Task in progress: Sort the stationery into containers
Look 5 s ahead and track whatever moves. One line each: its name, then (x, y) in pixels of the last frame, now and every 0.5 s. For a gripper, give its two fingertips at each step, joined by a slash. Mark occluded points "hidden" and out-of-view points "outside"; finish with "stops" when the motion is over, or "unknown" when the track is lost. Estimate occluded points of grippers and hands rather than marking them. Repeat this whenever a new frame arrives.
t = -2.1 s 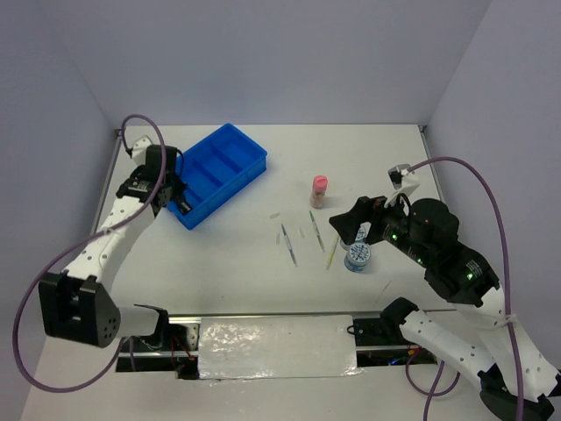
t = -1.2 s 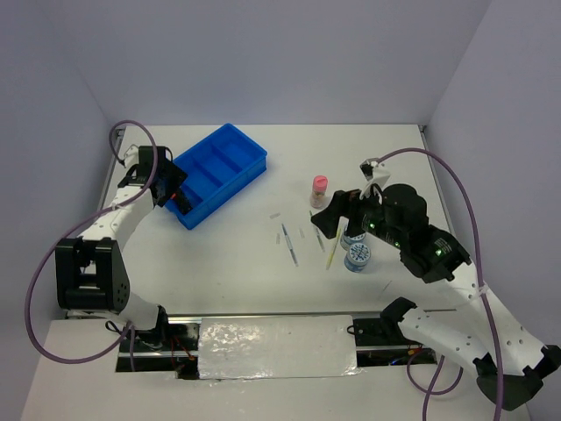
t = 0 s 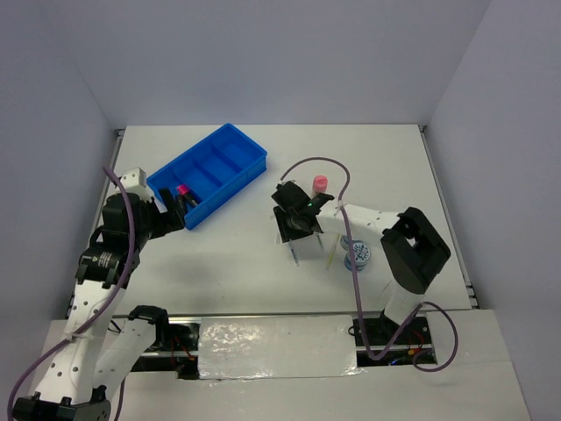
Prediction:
blue pen: (290, 245) (291, 244) (304, 238) (327, 229) (337, 229) (338, 231) (329, 235) (297, 252) (278, 254) (274, 251) (274, 250)
clear pen cap: (278, 239) (278, 239) hidden hidden hidden hidden hidden hidden (266, 210) (268, 213) (268, 215)
robot's left gripper: (151, 218)/(183, 210) (152, 218)/(183, 210) (167, 220)/(197, 212) (249, 235)/(265, 235) (269, 234)/(284, 234) (271, 235)/(281, 236) (268, 240)/(271, 240) (259, 205)/(262, 204) (261, 201)/(263, 202) (265, 209)/(267, 210) (266, 210)/(268, 211)
robot's right gripper: (285, 238)/(298, 235) (288, 242)/(295, 240) (295, 237)/(295, 237) (329, 216)/(329, 216) (338, 224)/(338, 224) (338, 228)/(338, 228) (331, 229)/(331, 229) (299, 251)/(299, 251) (275, 253)/(275, 253) (273, 248)/(273, 248) (273, 248)/(273, 248)

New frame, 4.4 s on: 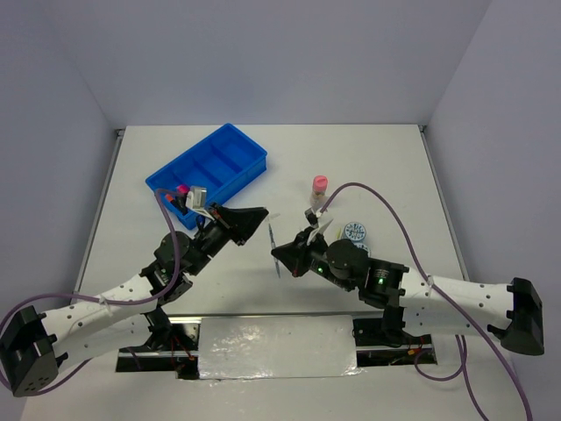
blue pen: (274, 251) (274, 250) (274, 249) (274, 248) (273, 244) (271, 239) (271, 239) (272, 239) (269, 241) (267, 242) (267, 237)
robot's left gripper: (264, 209)/(266, 209) (266, 210)/(268, 211) (266, 211)/(268, 211) (265, 211)/(267, 212) (265, 210)/(267, 210) (263, 210)/(268, 212) (268, 218)/(272, 220) (275, 222)/(276, 222) (270, 218)/(276, 228) (264, 203)/(275, 219) (272, 210)/(272, 211)
robot's right gripper: (274, 249)/(274, 249) (273, 248)/(273, 248) (273, 249)/(273, 249) (274, 247)/(274, 247) (272, 241)/(272, 241) (270, 236)/(270, 236) (269, 234)/(269, 234) (261, 240)/(269, 232) (262, 237)/(263, 236) stops

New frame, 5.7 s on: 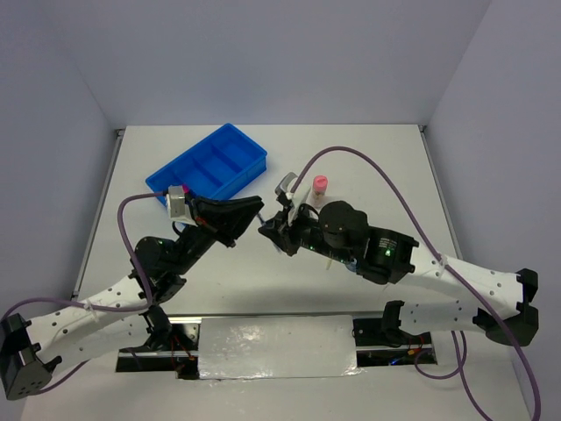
blue pen: (268, 231) (270, 233) (261, 223) (195, 190) (183, 190) (189, 178) (192, 181) (197, 184) (201, 181) stops
clear pen cap: hidden hidden (253, 202) hidden hidden hidden hidden hidden hidden (196, 170) (196, 170)
robot's left gripper: (264, 204)/(265, 204) (266, 206)/(270, 210) (266, 208)/(269, 211) (180, 170)/(184, 168) (163, 173)/(166, 170) (173, 164)/(176, 161) (176, 167)/(185, 156) (170, 162)/(189, 140) (161, 184)/(188, 169) (167, 217)/(196, 212) (171, 218)/(200, 214)
robot's right gripper: (259, 224)/(261, 221) (257, 224)/(259, 221) (249, 235)/(261, 219) (283, 232)/(310, 218) (289, 239)/(315, 225) (287, 242)/(313, 228) (286, 243)/(312, 229) (292, 231)/(320, 223) (309, 234)/(328, 232) (311, 222)/(321, 220) (315, 228)/(321, 227)

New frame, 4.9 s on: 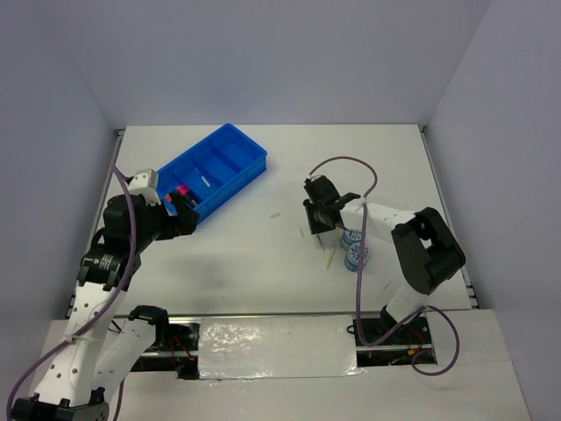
green pen: (316, 231) (316, 231) (318, 216) (334, 218) (349, 220) (347, 224) (346, 227) (344, 228) (320, 234) (291, 248) (286, 242)
clear pen cap: (274, 215) (274, 215) (274, 215) (274, 215) (274, 215) (274, 215) (274, 215) hidden (271, 179) (271, 189) (269, 193)
robot's left gripper: (170, 218)/(199, 213) (173, 218)/(202, 215) (179, 214)/(208, 211) (245, 167)/(270, 177) (273, 198)/(287, 212) (270, 207)/(280, 217) (272, 213)/(277, 218) (268, 218)/(269, 219) (268, 179)/(270, 180) (270, 189)/(270, 189) (268, 192)/(268, 192)
robot's right gripper: (314, 229)/(321, 227) (315, 228)/(317, 227) (317, 216)/(320, 216) (337, 202)/(340, 202) (347, 220)/(350, 219) (344, 224)/(347, 223) (344, 224)/(346, 224) (344, 225)/(346, 224) (317, 233)/(319, 233) (286, 250)/(287, 249) (284, 241)/(285, 240)

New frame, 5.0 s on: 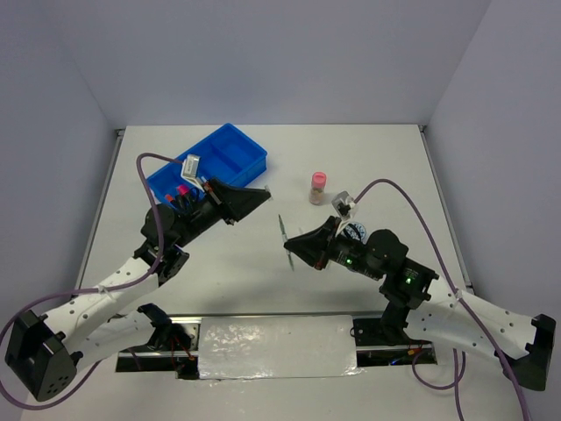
green pen: (286, 242) (284, 239) (284, 238) (283, 234) (285, 227) (283, 227) (283, 220) (278, 226) (278, 232) stops
clear pen cap: (268, 192) (274, 201) (276, 206) (277, 205) (277, 198) (275, 199) (277, 192) (271, 198) (271, 204) stops
robot's left gripper: (268, 192)/(268, 192) (274, 202)/(274, 202) (277, 207)/(277, 208) (277, 205)/(277, 206) (277, 200)/(277, 200) (276, 200)/(277, 201) (279, 206)/(282, 213) (281, 210)/(282, 213) (281, 221)/(281, 224) (279, 194)/(284, 222) (275, 186)/(283, 206)
robot's right gripper: (284, 242)/(286, 240) (282, 238)/(283, 237) (283, 238)/(284, 236) (282, 231)/(283, 230) (283, 225)/(285, 223) (281, 223)/(283, 222) (281, 218)/(283, 217) (276, 223)/(278, 221) (269, 235)/(270, 233) stops

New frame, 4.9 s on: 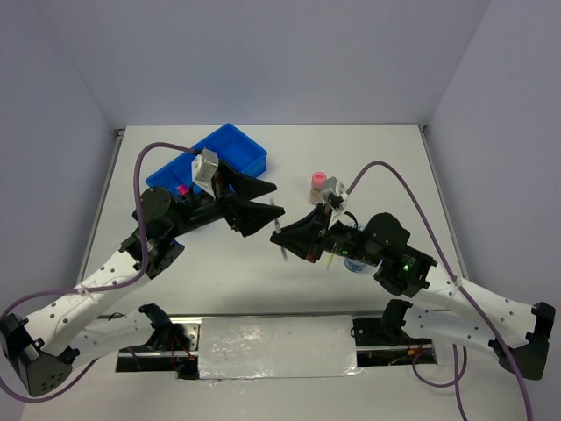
green pen: (279, 232) (278, 228) (271, 222) (265, 216) (257, 212) (250, 206) (216, 181) (205, 182) (197, 184) (197, 188) (196, 189)
clear pen cap: (273, 204) hidden hidden hidden hidden (245, 183) hidden hidden hidden hidden (189, 180)
robot's left gripper: (275, 186)/(283, 208) (282, 198)/(283, 201) (275, 186)/(276, 189) (267, 191)/(268, 194) (260, 183)/(263, 186) (266, 195)/(268, 196) (201, 160)/(204, 158) (188, 164)/(190, 162) (181, 176)/(199, 158) (167, 163)/(192, 146) (172, 215)/(201, 207)
robot's right gripper: (270, 235)/(271, 232) (270, 232)/(271, 229) (258, 215)/(259, 212) (258, 217)/(259, 214) (247, 215)/(249, 212) (247, 216)/(250, 210) (279, 221)/(307, 208) (296, 228)/(325, 215) (292, 233)/(320, 222) (323, 240)/(342, 244) (327, 246)/(340, 249)

